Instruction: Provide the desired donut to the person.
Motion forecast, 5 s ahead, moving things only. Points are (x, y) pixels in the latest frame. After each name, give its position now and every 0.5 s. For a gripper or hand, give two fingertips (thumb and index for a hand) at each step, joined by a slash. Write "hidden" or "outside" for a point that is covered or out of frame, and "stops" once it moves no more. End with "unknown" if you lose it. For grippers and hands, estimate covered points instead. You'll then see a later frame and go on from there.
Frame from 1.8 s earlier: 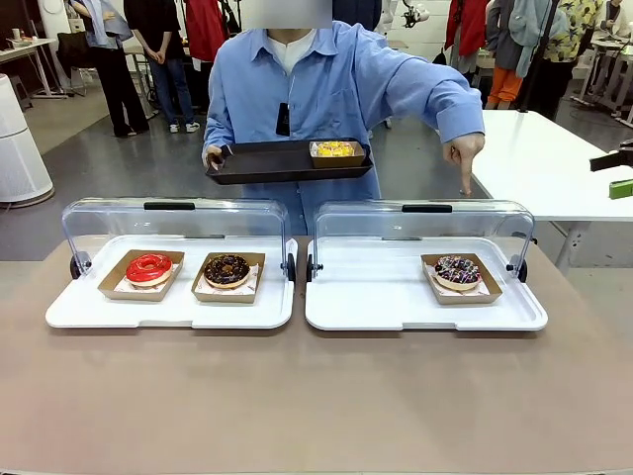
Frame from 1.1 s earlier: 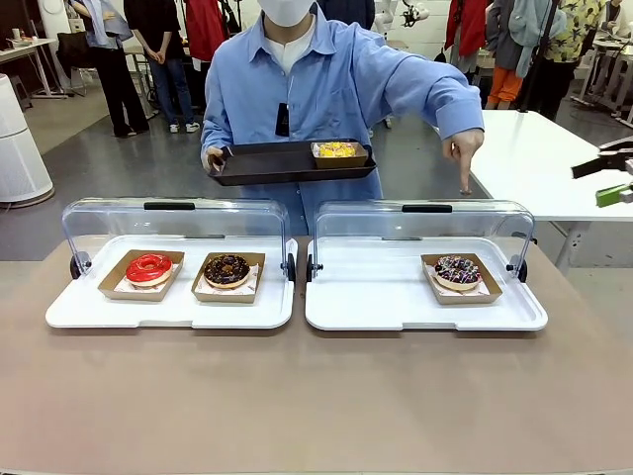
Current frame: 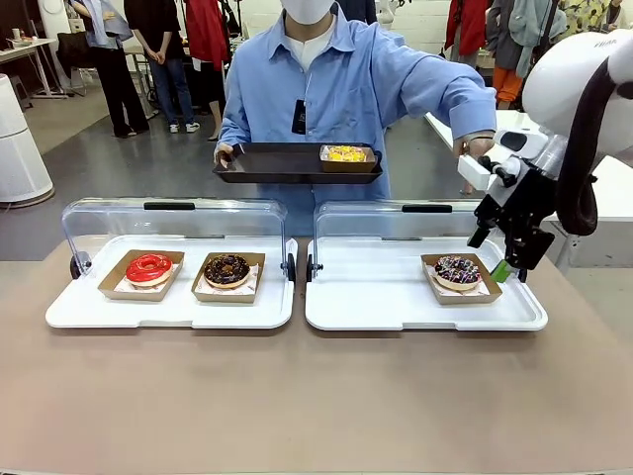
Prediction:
robot's right gripper: (473, 249)/(494, 280) (472, 253)/(492, 285) (472, 253)/(492, 285) (477, 255)/(496, 290) (459, 285)/(469, 321) (456, 283)/(463, 316) (455, 282)/(463, 316) (450, 283)/(458, 315) (446, 280)/(455, 311) stops

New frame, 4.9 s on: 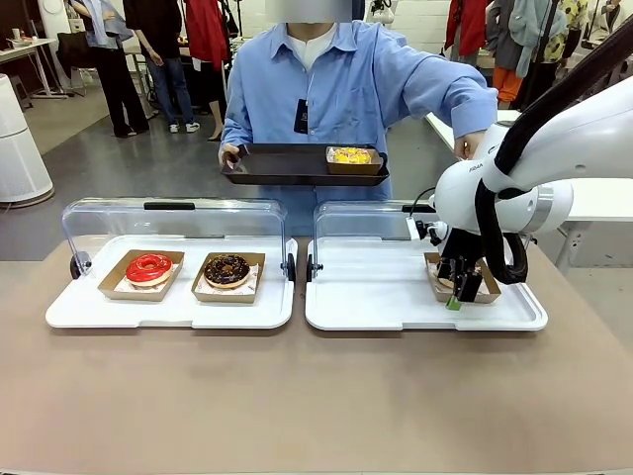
chocolate donut with pink and white sprinkles in paper box: (462, 276) (462, 276) (462, 276) (462, 276) (461, 276) (461, 275) (486, 255) (511, 236) (516, 201) (510, 188) (510, 188)
human hand on the left: (238, 151)/(232, 167) (239, 151)/(233, 167) (239, 151)/(233, 166) (239, 151)/(233, 167) (239, 152)/(233, 167) (238, 152)/(232, 168) (240, 154)/(234, 171) (242, 156)/(235, 173) (240, 150)/(233, 167) (230, 140)/(224, 159) (217, 144)/(210, 165)
human hand on the right: (463, 160)/(467, 190) (462, 159)/(466, 188) (461, 157)/(465, 187) (460, 155)/(464, 182) (460, 153)/(463, 171) (461, 150)/(462, 160) (422, 154)/(427, 167) (384, 157)/(392, 174) (380, 152)/(389, 169) (383, 142)/(391, 161) (392, 146)/(401, 169)
robot's right gripper: (443, 279)/(452, 308) (441, 279)/(450, 308) (439, 280)/(448, 309) (441, 292)/(443, 302) (441, 295)/(442, 301) (441, 297)/(441, 298) (457, 287)/(457, 287) (487, 253)/(487, 254) (490, 211)/(490, 212) (486, 206)/(487, 207) (487, 206)/(487, 207)

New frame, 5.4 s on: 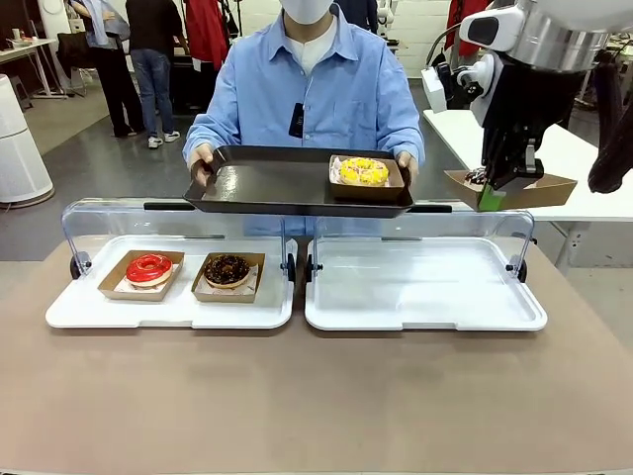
chocolate donut with pink and white sprinkles in paper box: (510, 188) (510, 188) (449, 168) (387, 148) (332, 134) (307, 141) (297, 143) (297, 150) (291, 161) (289, 167) (290, 171)
robot's right gripper: (487, 206)/(487, 207) (487, 206)/(487, 207) (481, 197)/(481, 198) (379, 138)/(379, 139) (288, 150)/(287, 151) (263, 158)/(262, 159) (262, 159)/(261, 159) (262, 161)/(262, 162) (260, 179)/(260, 179) (258, 177)/(258, 177) (262, 182)/(262, 183)

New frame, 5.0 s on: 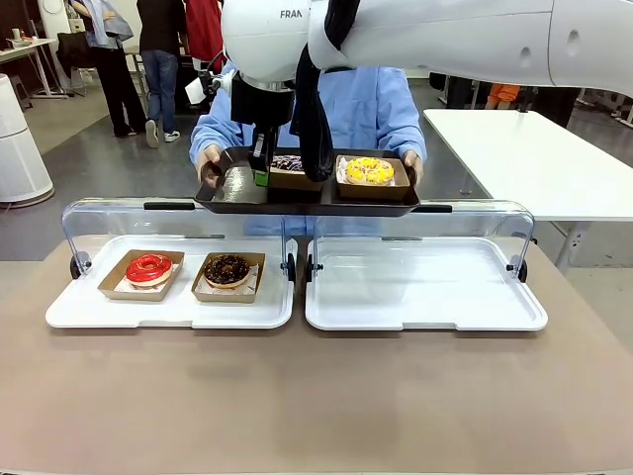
chocolate donut with pink and white sprinkles in paper box: (290, 171) (289, 175) (287, 179) (286, 181) (285, 181) (283, 181) (283, 178) (284, 158) (310, 152) (370, 149) (432, 144)
black serving tray: (308, 182) (307, 182) (307, 183) (306, 183) (305, 183) (304, 183) (303, 181) (302, 163) (326, 156) (377, 151) (433, 144)
yellow frosted donut in paper box: (373, 177) (372, 178) (371, 178) (370, 178) (368, 178) (367, 177) (365, 175) (360, 158) (376, 151) (416, 142) (445, 130)
human hand on the left: (219, 159)/(215, 185) (218, 161)/(214, 186) (218, 162)/(214, 188) (217, 163)/(213, 188) (215, 163)/(211, 189) (213, 164)/(209, 189) (213, 162)/(209, 187) (220, 145)/(217, 167) (248, 142)/(247, 162) (313, 146)/(316, 163) (396, 151)/(402, 164)
human hand on the right: (408, 163)/(415, 185) (407, 164)/(415, 185) (406, 164)/(415, 186) (404, 164)/(413, 186) (402, 163)/(411, 185) (400, 163)/(409, 184) (400, 160)/(408, 181) (392, 145)/(400, 165) (401, 139)/(409, 155) (425, 130)/(433, 141) (434, 119)/(445, 124)
robot's right gripper: (262, 182)/(262, 183) (260, 185)/(259, 186) (264, 175)/(257, 191) (264, 169)/(255, 191) (266, 169)/(258, 193) (269, 162)/(262, 185) (319, 134)/(317, 162) (423, 154)/(439, 188) (475, 169)/(489, 201) stops

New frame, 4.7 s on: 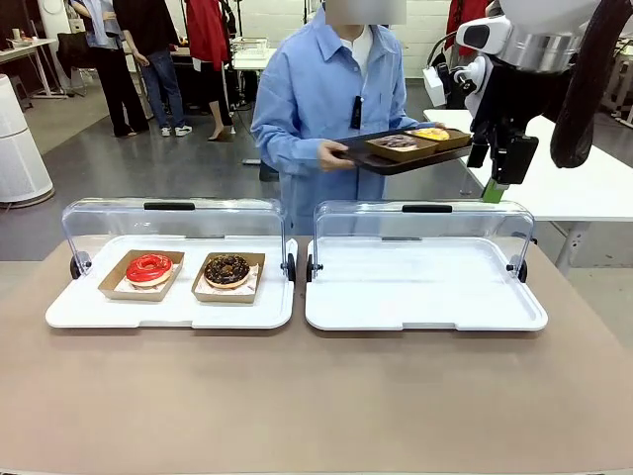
chocolate donut with pink and white sprinkles in paper box: (402, 147) (453, 142) hidden hidden (543, 164) (546, 169) stops
black serving tray: (404, 148) (453, 142) (490, 144) (516, 147) (525, 157) (532, 164) stops
yellow frosted donut in paper box: (436, 138) (451, 125) (469, 130) (490, 135) (510, 145) (518, 153) stops
human hand on the left: (347, 148)/(354, 164) (429, 152)/(433, 163) (489, 163)/(493, 172) outside (565, 186)/(569, 195) stops
human hand on the right: (437, 125)/(446, 133) (432, 115)/(444, 118) outside outside (497, 138)/(500, 143) stops
robot's right gripper: (475, 168)/(489, 200) (475, 168)/(489, 200) (475, 168)/(489, 200) (478, 170)/(494, 199) (516, 163)/(530, 193) (523, 210)/(535, 236) stops

